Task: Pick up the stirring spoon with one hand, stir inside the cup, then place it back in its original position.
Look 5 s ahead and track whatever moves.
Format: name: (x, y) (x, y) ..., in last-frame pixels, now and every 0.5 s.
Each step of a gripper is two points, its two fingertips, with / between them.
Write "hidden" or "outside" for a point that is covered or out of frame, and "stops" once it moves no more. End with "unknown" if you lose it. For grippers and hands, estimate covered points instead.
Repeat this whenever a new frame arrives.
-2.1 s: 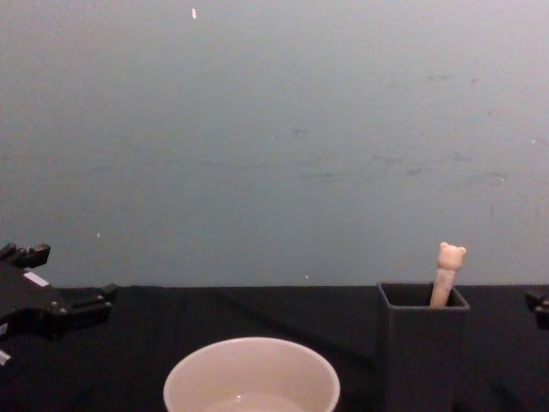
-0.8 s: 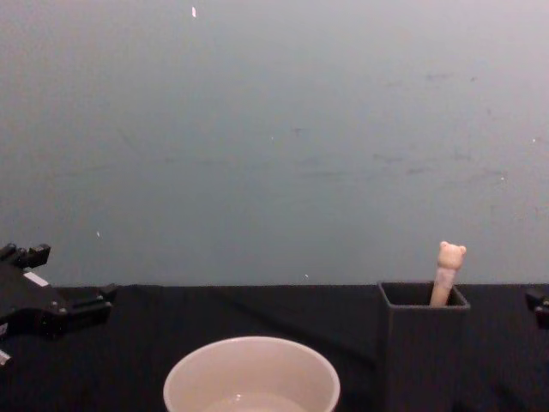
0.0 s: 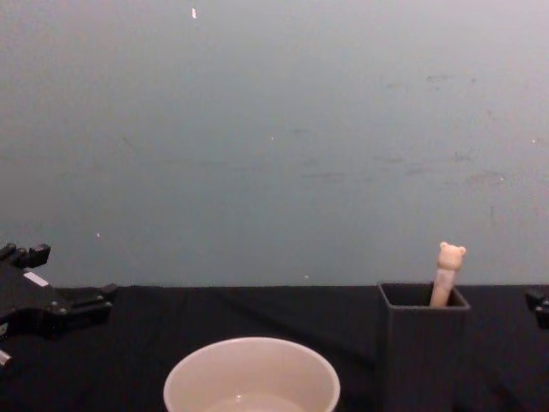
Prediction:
spoon with bear-shaped handle: (431, 332) (431, 332) (431, 332) (431, 332) (431, 332) (431, 332) (431, 332) (432, 332) (434, 329) (436, 304) (436, 227)
robot's right gripper: (536, 298)/outside (533, 282)/outside (499, 282)/outside (444, 272)/(492, 246) (422, 267)/(469, 251) (420, 267)/(467, 253) (423, 266)/(463, 254) (435, 263)/(452, 257) (440, 262)/(451, 259) (443, 239)/(454, 236) (457, 144)/(468, 144)

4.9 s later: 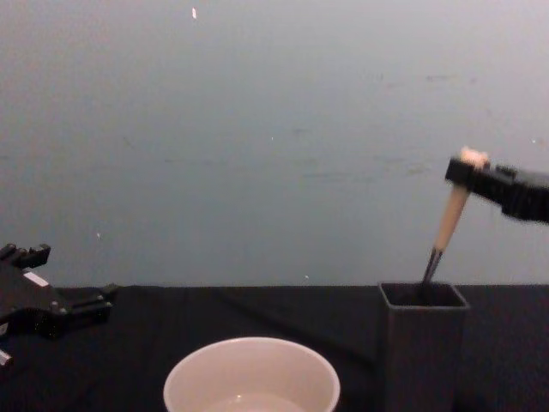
spoon with bear-shaped handle: (440, 244) (407, 185) (322, 221) (262, 321) (233, 337) (249, 322) (282, 326) (273, 354) (241, 363) (256, 343) (274, 346)
robot's right gripper: (456, 167)/(467, 166) (434, 89)/(445, 90) (331, 136)/(342, 134) (254, 236)/(265, 227) (223, 256)/(236, 246) (239, 242)/(252, 234) (279, 246)/(290, 238) (264, 279)/(276, 269) (221, 282)/(233, 272) (233, 261)/(245, 252) (275, 271)/(286, 262)

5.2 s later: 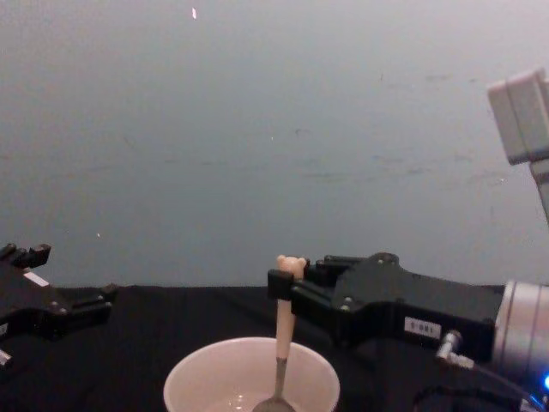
spoon with bear-shaped handle: (282, 353) (261, 345) (239, 336) (272, 319) (298, 278) (338, 234) (383, 222) (427, 210) (438, 241) (427, 300) (429, 322)
robot's right gripper: (277, 281)/(288, 271) (235, 294)/(247, 282) (230, 267)/(243, 258) (266, 259)/(278, 250) (299, 203)/(312, 199) (360, 132)/(372, 133) (441, 88)/(452, 92) (476, 104)/(488, 107) (455, 169)/(467, 169) (439, 229)/(450, 228) (437, 252)/(449, 252)

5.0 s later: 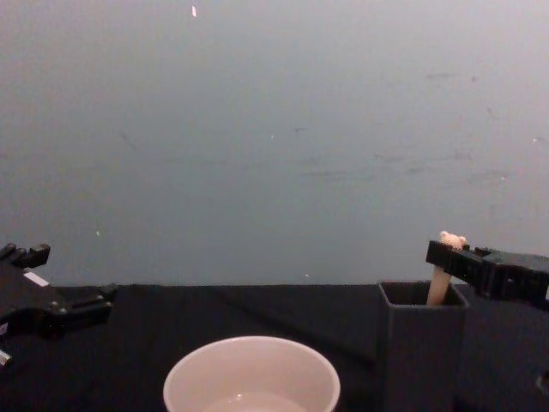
robot's right gripper: (437, 252)/(449, 252) (437, 256)/(449, 255) (431, 255)/(453, 253) (417, 255)/(465, 252) (425, 207)/(482, 204) (515, 229)/outside (523, 315)/outside (523, 312)/outside stops

